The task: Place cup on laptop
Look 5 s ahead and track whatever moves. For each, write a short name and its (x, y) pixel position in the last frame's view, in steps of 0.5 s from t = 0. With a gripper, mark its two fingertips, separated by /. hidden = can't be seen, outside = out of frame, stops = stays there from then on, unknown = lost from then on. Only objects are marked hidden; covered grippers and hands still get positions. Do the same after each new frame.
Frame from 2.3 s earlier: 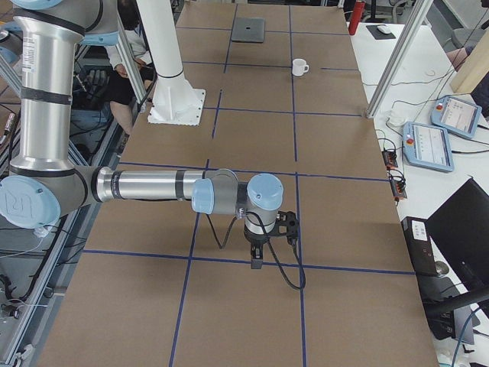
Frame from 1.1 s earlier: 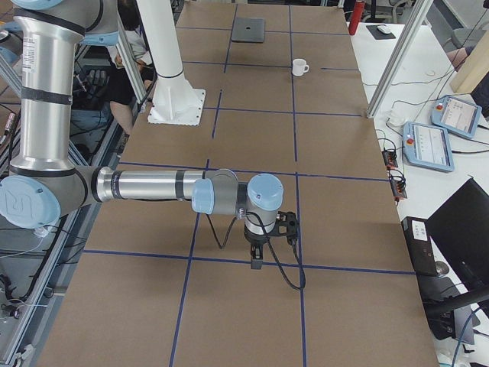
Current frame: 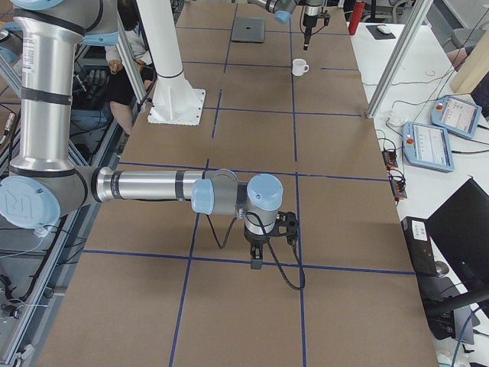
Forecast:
white mug: (300, 67) (299, 67) (299, 67) (297, 65) (290, 50) (280, 38) (267, 29) (254, 21) (249, 19) stops
right gripper: (305, 50)/(306, 47) (305, 58)/(306, 56) (305, 66)/(306, 64) (304, 70)/(305, 68) (297, 55)/(297, 53) (287, 42)/(287, 41) (275, 33)/(275, 32) (262, 25)/(262, 23) (256, 22)/(256, 21) stops

